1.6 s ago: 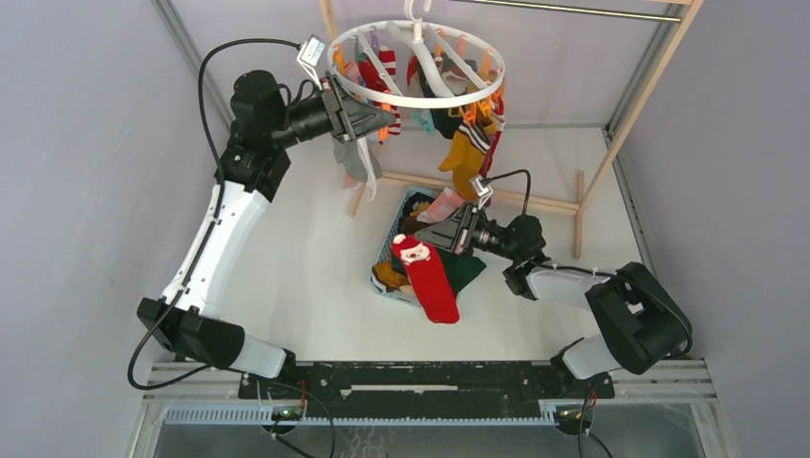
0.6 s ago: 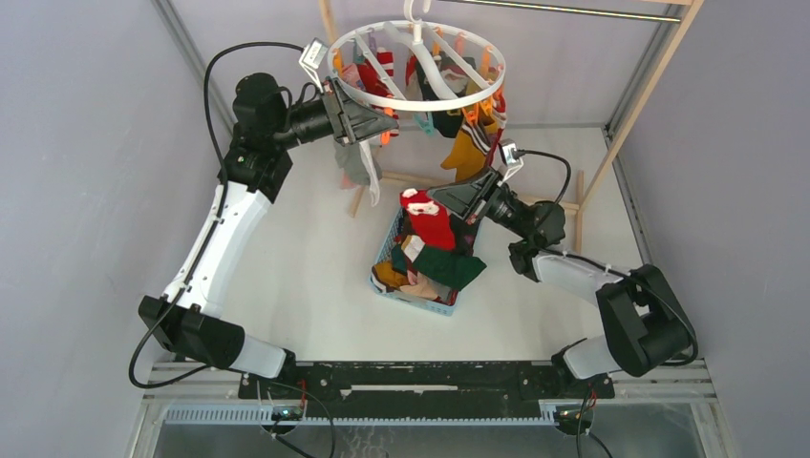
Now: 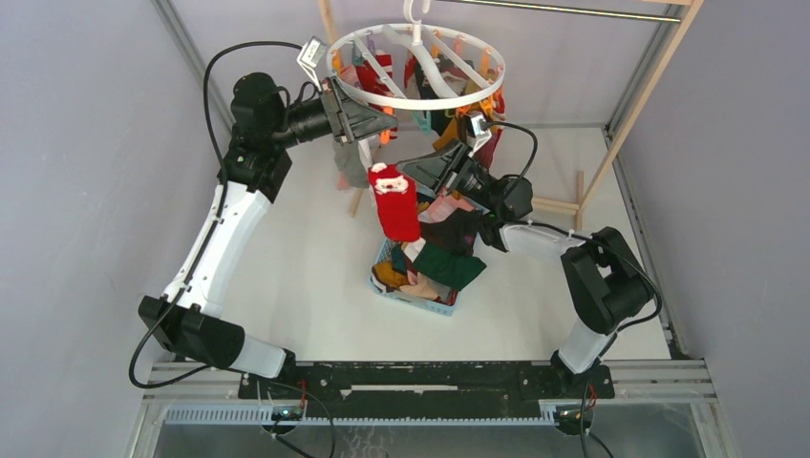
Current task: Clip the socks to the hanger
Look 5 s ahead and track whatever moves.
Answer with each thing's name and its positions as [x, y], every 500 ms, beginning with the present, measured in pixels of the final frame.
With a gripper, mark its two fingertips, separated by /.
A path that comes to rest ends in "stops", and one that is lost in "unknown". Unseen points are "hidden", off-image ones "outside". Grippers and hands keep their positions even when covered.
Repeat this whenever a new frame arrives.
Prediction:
red Santa sock: [395, 202] [391, 195] [388, 187] [387, 182] stops
robot's right gripper: [398, 163]/[398, 163] [393, 153]/[393, 153] [392, 149]/[392, 149] [392, 143]/[392, 143] [387, 145]/[387, 145] [387, 146]/[387, 146] [388, 144]/[388, 144] [389, 143]/[389, 143] [391, 141]/[391, 141] stops

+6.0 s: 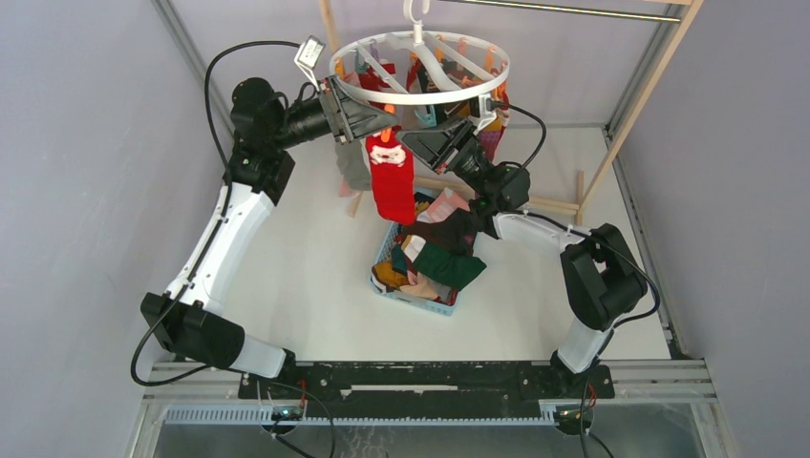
red Santa sock: [391, 177] [393, 175] [393, 173] [390, 172] [383, 175] [380, 178] [379, 179] [375, 177] [382, 168] [386, 160] [379, 161]
orange clip: [387, 124] [390, 121] [390, 119] [385, 121] [383, 123] [381, 124] [380, 124] [379, 124] [378, 118] [369, 108] [358, 107]
teal clip: [428, 116] [434, 115] [436, 115] [432, 115] [427, 118] [423, 121] [421, 121] [417, 121] [409, 119] [396, 113] [389, 114]
robot's left gripper: [396, 118]/[398, 119] [386, 126]/[392, 128] [377, 158]/[381, 159] [379, 156]/[379, 156] [373, 162]/[373, 162] [372, 164]/[372, 164] [371, 165]/[371, 165] [367, 164]/[367, 164] [349, 161]/[358, 162] [341, 140]/[356, 145] [372, 111]/[389, 116]
robot's right gripper: [396, 132]/[396, 132] [397, 131]/[397, 131] [395, 132]/[395, 132] [401, 136]/[395, 132] [426, 155]/[433, 148] [426, 146]/[436, 141] [423, 128]/[428, 122] [416, 130]/[419, 126] [415, 129]/[415, 129] [396, 121]/[396, 121] [390, 123]/[390, 123]

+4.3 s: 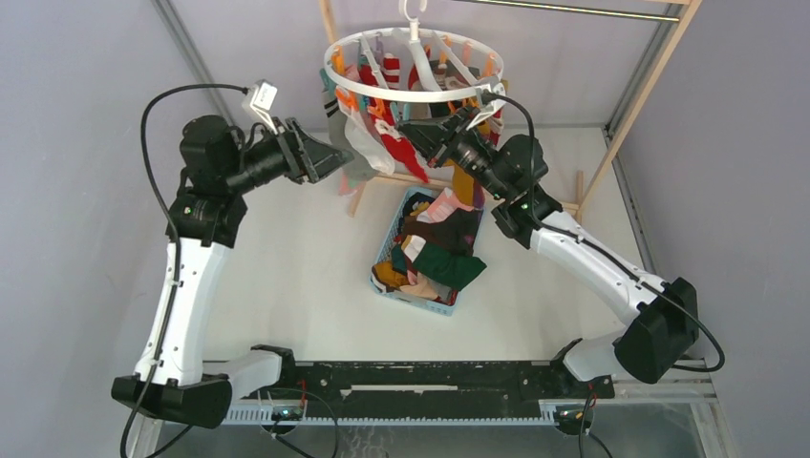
red Santa sock: [402, 152] [372, 167] [385, 156] [378, 160] [385, 154] [381, 152] [376, 154] [373, 157] [371, 163] stops
green sock with yellow buttons: [443, 264] [443, 264] [443, 264] [443, 264] [443, 264] [443, 264] [443, 264] [443, 264] [443, 265] [447, 272] [449, 280]
orange clip: [378, 110] [357, 107] [358, 107] [359, 106] [359, 104] [358, 103] [358, 105] [357, 110] stops
teal clip: [400, 114] [390, 112] [388, 115] [389, 115] [390, 113] [389, 111] [386, 113] [384, 120] stops
robot's left gripper: [337, 151]/[351, 153] [364, 110]/[380, 116] [382, 112]/[397, 115] [389, 109]/[403, 111] [391, 105]/[401, 107] [397, 100]/[397, 100] [390, 103]/[390, 103] [390, 109]/[390, 109] stops
robot's right gripper: [400, 123]/[400, 123] [391, 122]/[391, 122] [389, 124]/[389, 124] [389, 122]/[389, 122] [386, 119]/[386, 119] [383, 136]/[397, 128] [436, 181]/[463, 167] [469, 269]/[488, 276] [470, 263]/[473, 265] [465, 235]/[465, 235] [453, 283]/[453, 283]

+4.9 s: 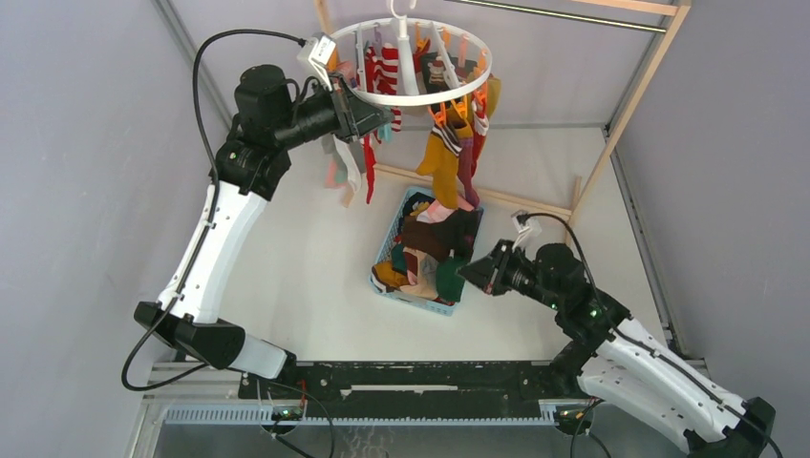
green sock with yellow buttons: [451, 278] [438, 293] [425, 307] [425, 307] [425, 307] [425, 288] [404, 245] [382, 202] [381, 184] [383, 180] [390, 178]
robot's right gripper: [456, 272]/[456, 272] [398, 302]/[407, 297] [438, 263]/[457, 260] [443, 272]/[457, 273] [447, 273]/[456, 274] [438, 256]/[438, 256] [404, 205]/[404, 205] [396, 161]/[396, 161] [398, 149]/[398, 149] [401, 140]/[401, 140] [402, 134]/[402, 134]

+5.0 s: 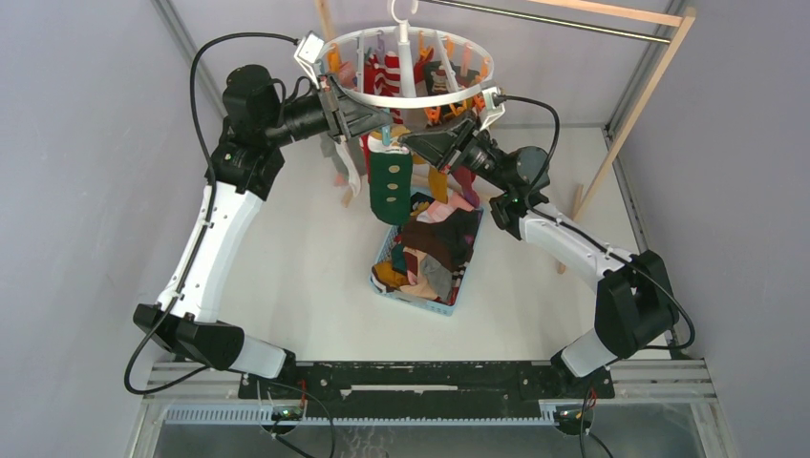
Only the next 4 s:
red Santa sock: [370, 163] [377, 161] [392, 158] [402, 161] stops
green sock with yellow buttons: [390, 178] [384, 178] [412, 172] [436, 165] [430, 162] stops
orange clip: [356, 115] [364, 111] [383, 116] [393, 119] stops
teal clip: [385, 126] [391, 120] [407, 124] [424, 122] stops
robot's left gripper: [391, 118]/[391, 118] [387, 119]/[394, 121] [370, 133]/[386, 137] [285, 185]/[314, 187] [276, 226]/[308, 225] [267, 236]/[300, 233] [260, 229]/[294, 223] stops
robot's right gripper: [402, 134]/[402, 134] [401, 131]/[401, 131] [411, 139]/[422, 128] [480, 206]/[510, 202] [550, 232]/[585, 244] [544, 225]/[579, 235] [541, 213]/[575, 220] stops

